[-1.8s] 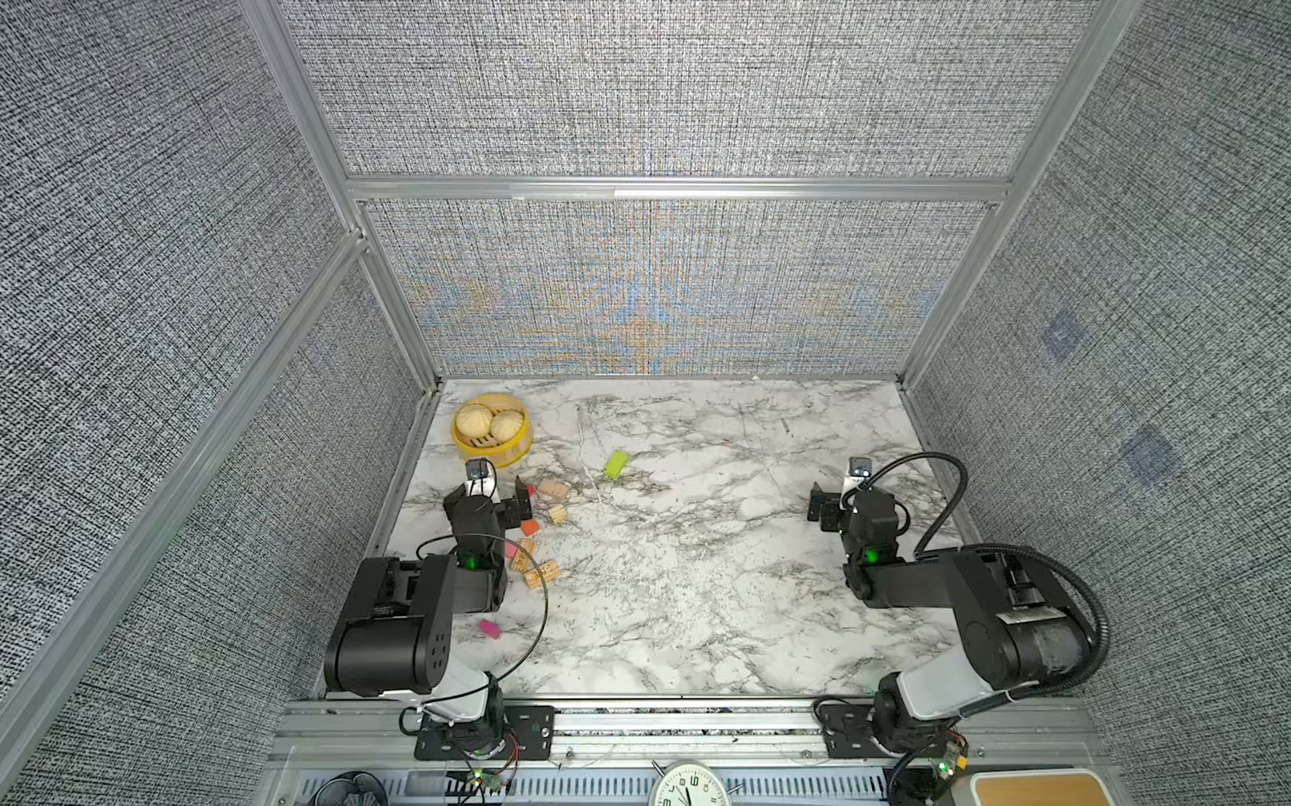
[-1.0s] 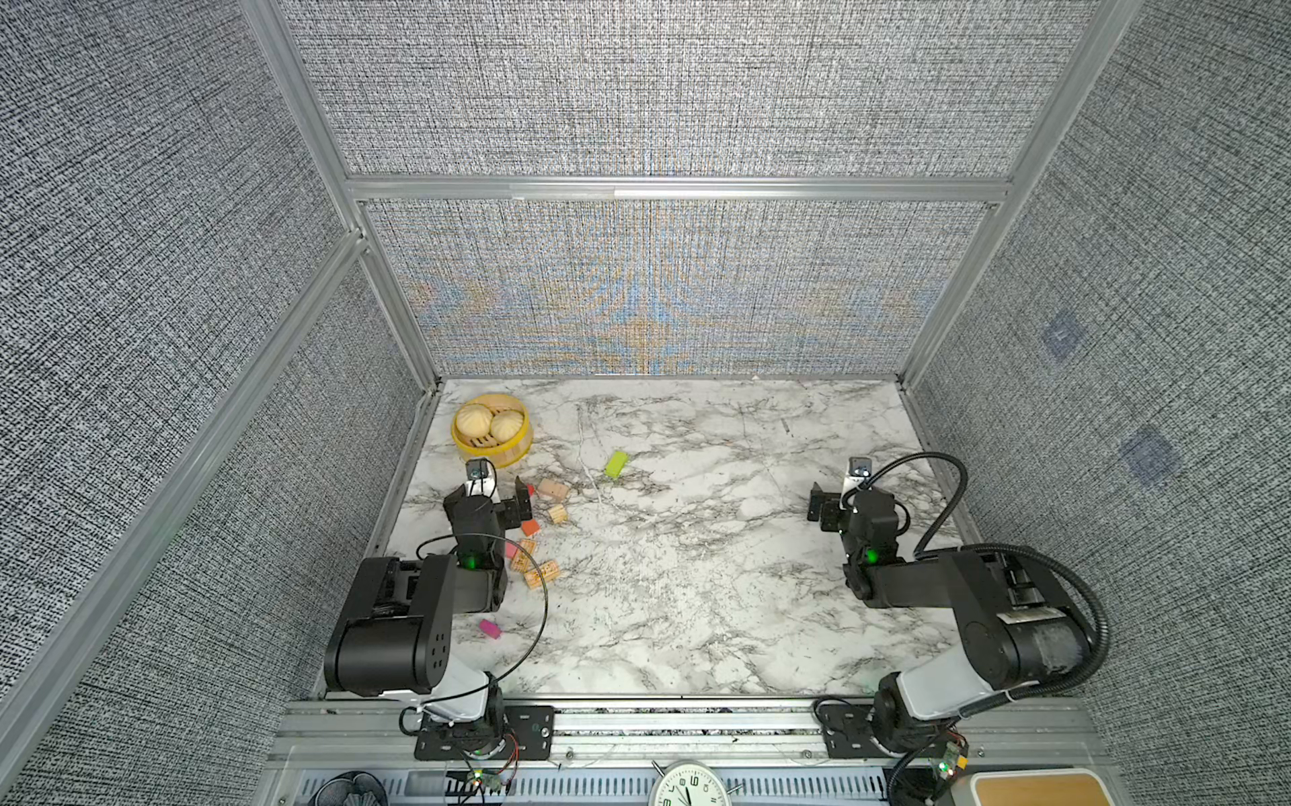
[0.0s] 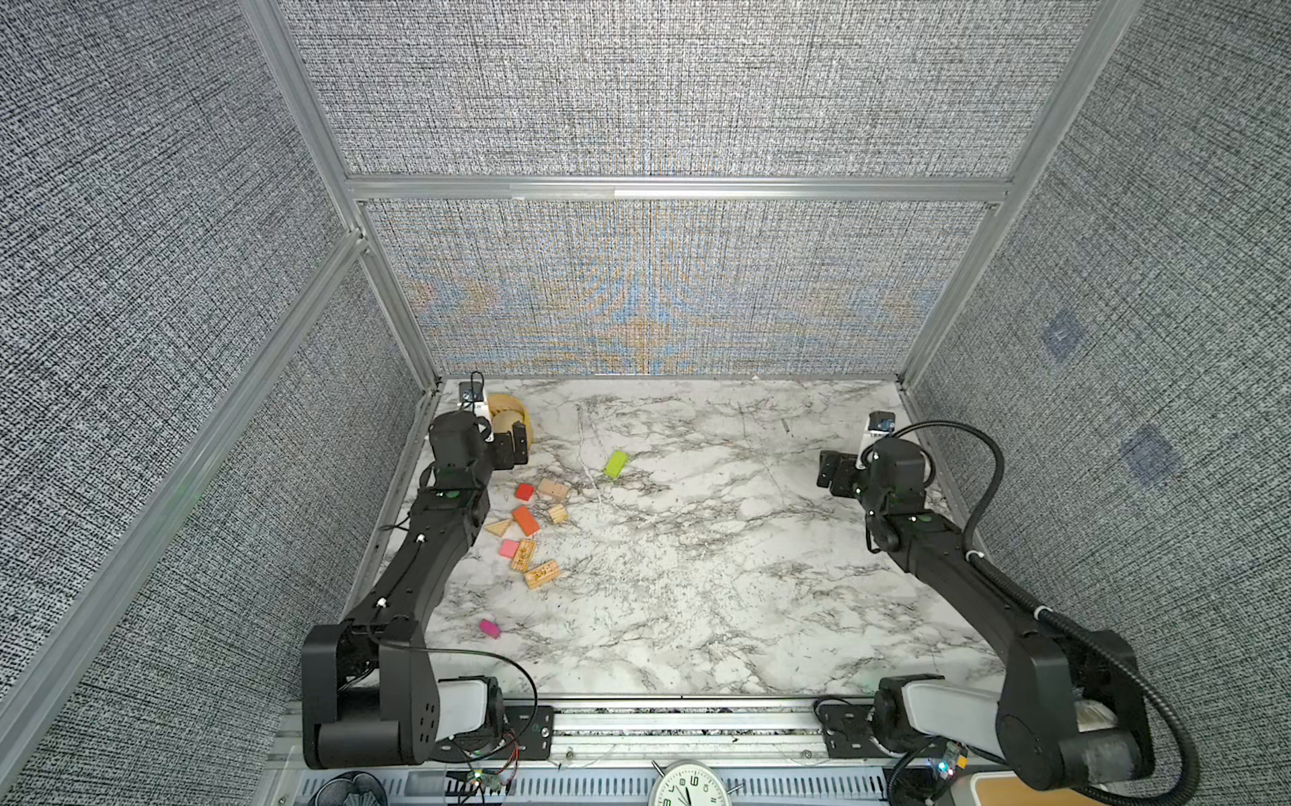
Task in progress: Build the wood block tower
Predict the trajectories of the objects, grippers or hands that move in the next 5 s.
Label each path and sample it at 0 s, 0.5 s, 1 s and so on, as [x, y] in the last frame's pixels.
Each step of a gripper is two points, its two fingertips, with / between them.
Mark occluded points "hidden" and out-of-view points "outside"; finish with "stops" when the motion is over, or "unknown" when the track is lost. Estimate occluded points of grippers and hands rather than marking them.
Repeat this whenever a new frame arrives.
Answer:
lime green block: [615, 463] [615, 463] hidden hidden hidden hidden [652, 431] [660, 426] stops
robot's left gripper: [464, 426]/[518, 425] [558, 431]/[599, 443] [588, 458]/[616, 465] [600, 464]/[623, 469] [603, 469]/[622, 473] [605, 470]/[619, 474] [622, 464]/[635, 466] [653, 447]/[664, 446] [660, 443]/[670, 442] [665, 441]/[674, 441] [657, 443]/[681, 441]
robot's right gripper: [822, 453]/[869, 460] [788, 470]/[823, 477] [779, 469]/[809, 477] [764, 472]/[795, 479] [760, 471]/[791, 477] [759, 472]/[790, 478] [759, 462]/[790, 469] [728, 429]/[749, 435] [676, 419]/[696, 422] [665, 423]/[679, 426] [669, 424]/[674, 424]

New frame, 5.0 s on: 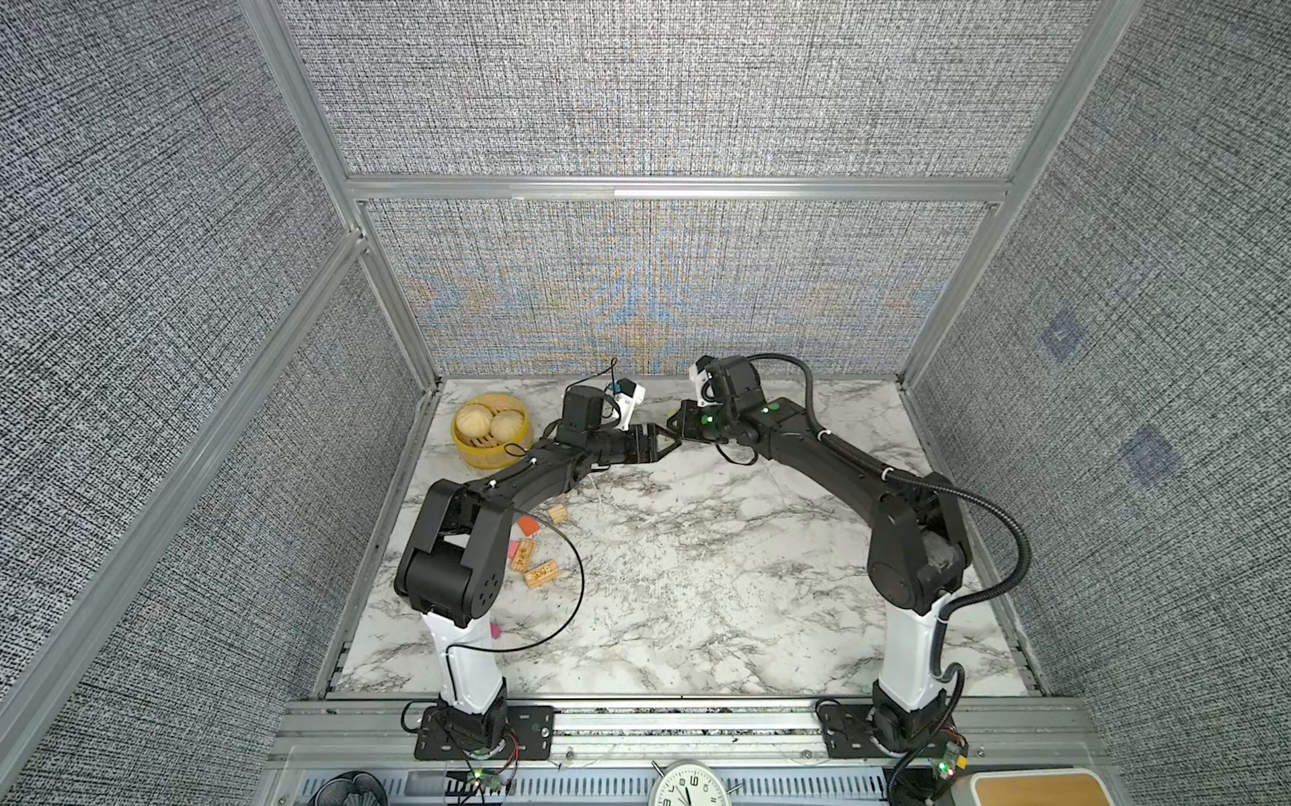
lime green block: [668, 427] [714, 460] [745, 490] [749, 504] stops
robot's left gripper: [657, 443]/[681, 441] [628, 443]/[666, 442] [607, 442]/[649, 442] [602, 445]/[645, 444] [603, 446]/[645, 445] [589, 441]/[629, 440] [557, 469]/[604, 470] [526, 477]/[568, 480] [532, 484]/[569, 489] stops
robot's right gripper: [669, 424]/[674, 424] [723, 439]/[728, 440] [740, 489]/[746, 488] [745, 503]/[750, 502] [741, 507]/[755, 505] [743, 497]/[762, 495] [737, 486]/[766, 484] stops

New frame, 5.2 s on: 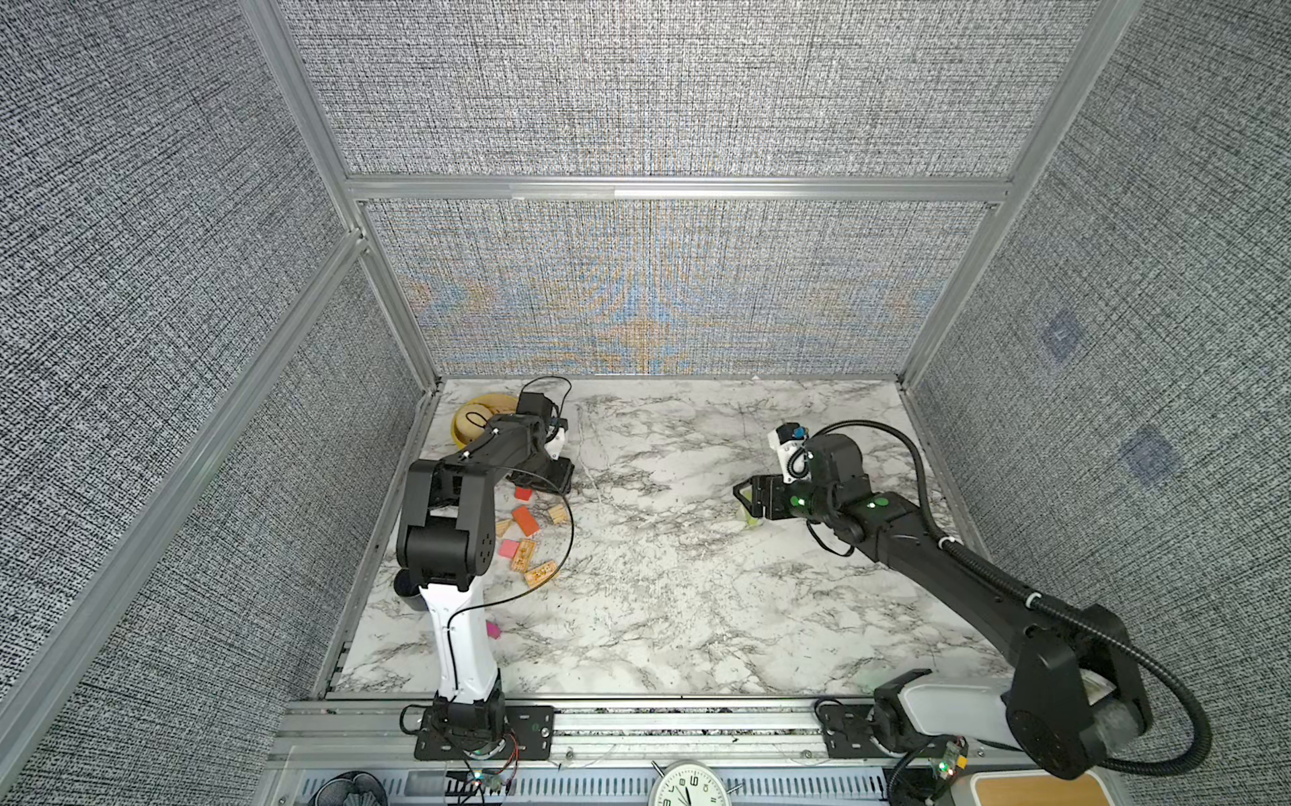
robot's left gripper: [542, 485]/[568, 490] [587, 452]/[611, 463] [665, 462]/[684, 481] [704, 482]/[717, 505] [720, 494]/[728, 518] [726, 505]/[733, 529] [729, 502]/[736, 526] [738, 502]/[744, 526] [735, 496]/[744, 531] [703, 475]/[720, 517] [616, 483]/[652, 507]
robot's right gripper: [735, 490]/[766, 488] [763, 483]/[795, 486] [774, 481]/[803, 489] [782, 485]/[808, 497] [780, 489]/[807, 502] [785, 489]/[811, 503] [791, 487]/[818, 502] [792, 488]/[819, 504] [793, 488]/[819, 504] [793, 486]/[819, 501] [765, 485]/[792, 495]

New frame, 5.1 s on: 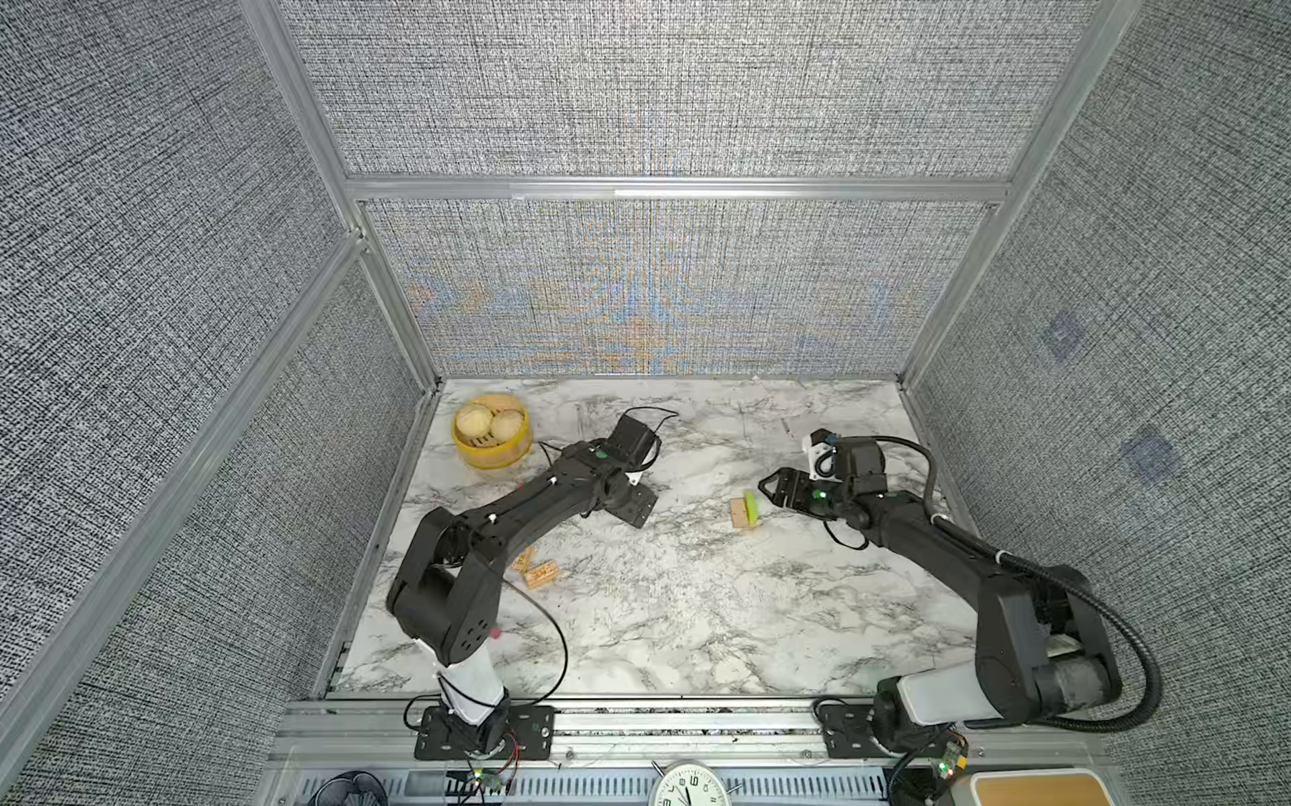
patterned wood block: [541, 574] hidden hidden hidden hidden hidden hidden [696, 486] [712, 495] [723, 499] [731, 503]
robot's left gripper: [603, 491]/[642, 512] [536, 559]/[578, 548] [521, 588]/[557, 567] [528, 580]/[558, 563] [553, 539]/[583, 530] [621, 466]/[649, 473] [667, 457]/[684, 479] [704, 469]/[711, 495] [727, 482]/[729, 508] [735, 487]/[738, 512] [743, 489]/[747, 515]
robot's right gripper: [759, 486]/[787, 495] [742, 491]/[772, 499] [742, 491]/[772, 499] [742, 491]/[772, 498] [742, 491]/[771, 499] [751, 483]/[778, 493] [764, 476]/[790, 488] [774, 475]/[799, 488] [775, 476]/[801, 490] [787, 480]/[813, 496] [792, 482]/[819, 500]

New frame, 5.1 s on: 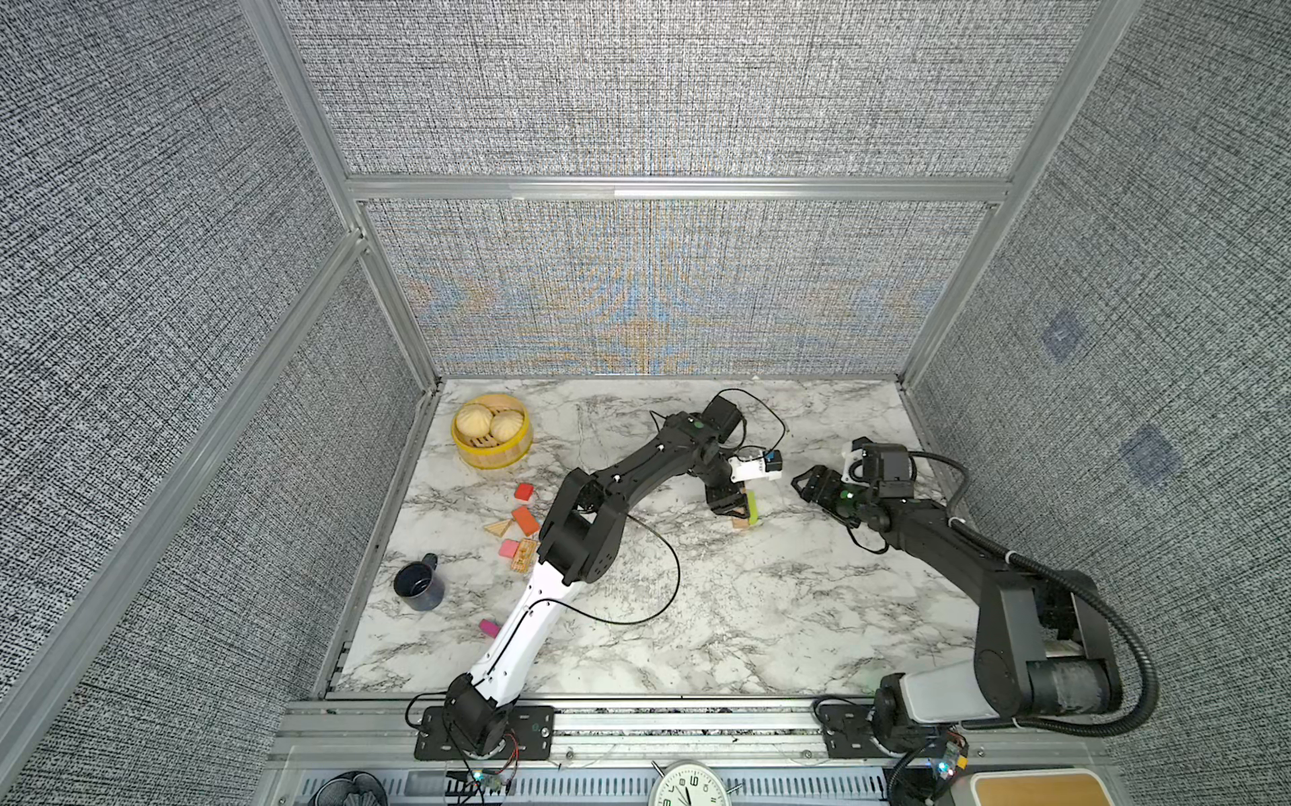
robot's left gripper: [743, 490]/[747, 516] [743, 494]/[748, 520] [740, 489]/[748, 523] [718, 468]/[735, 506] [617, 453]/[664, 474] [509, 498]/[552, 487] [484, 530]/[518, 515] [477, 548]/[510, 528] [461, 547]/[498, 525] [454, 555]/[492, 533] [453, 559]/[492, 537]
robot's right gripper: [793, 482]/[820, 499] [793, 482]/[820, 499] [793, 482]/[819, 499] [793, 491]/[806, 499] [732, 462]/[758, 465] [642, 453]/[669, 447] [615, 464]/[642, 457] [573, 480]/[599, 470] [543, 499]/[569, 485] [544, 509]/[566, 496] [550, 517]/[564, 507]

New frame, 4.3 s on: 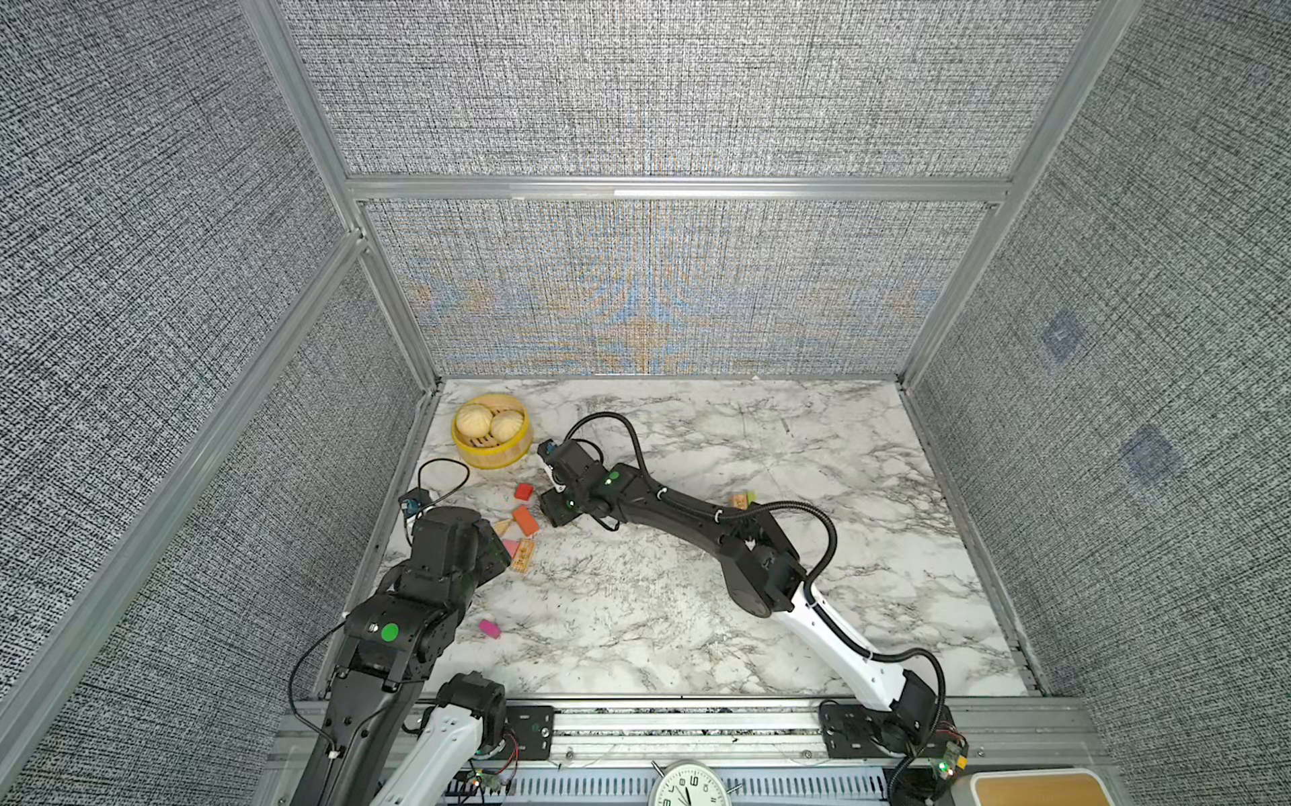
robot's left gripper: [455, 554]/[493, 531] [454, 558]/[492, 536] [459, 558]/[499, 536] [517, 514]/[552, 502] [597, 479]/[631, 474] [632, 468]/[665, 465] [635, 471]/[667, 470] [635, 474]/[667, 473] [636, 474]/[668, 473] [629, 468]/[663, 465] [562, 488]/[594, 479]
robot's right gripper: [543, 507]/[567, 493] [546, 518]/[563, 506] [556, 518]/[568, 510] [603, 498]/[615, 492] [690, 499]/[703, 496] [732, 500]/[746, 500] [738, 501]/[752, 501] [740, 502]/[754, 503] [738, 504]/[757, 504] [733, 495]/[760, 495] [698, 473]/[725, 470]

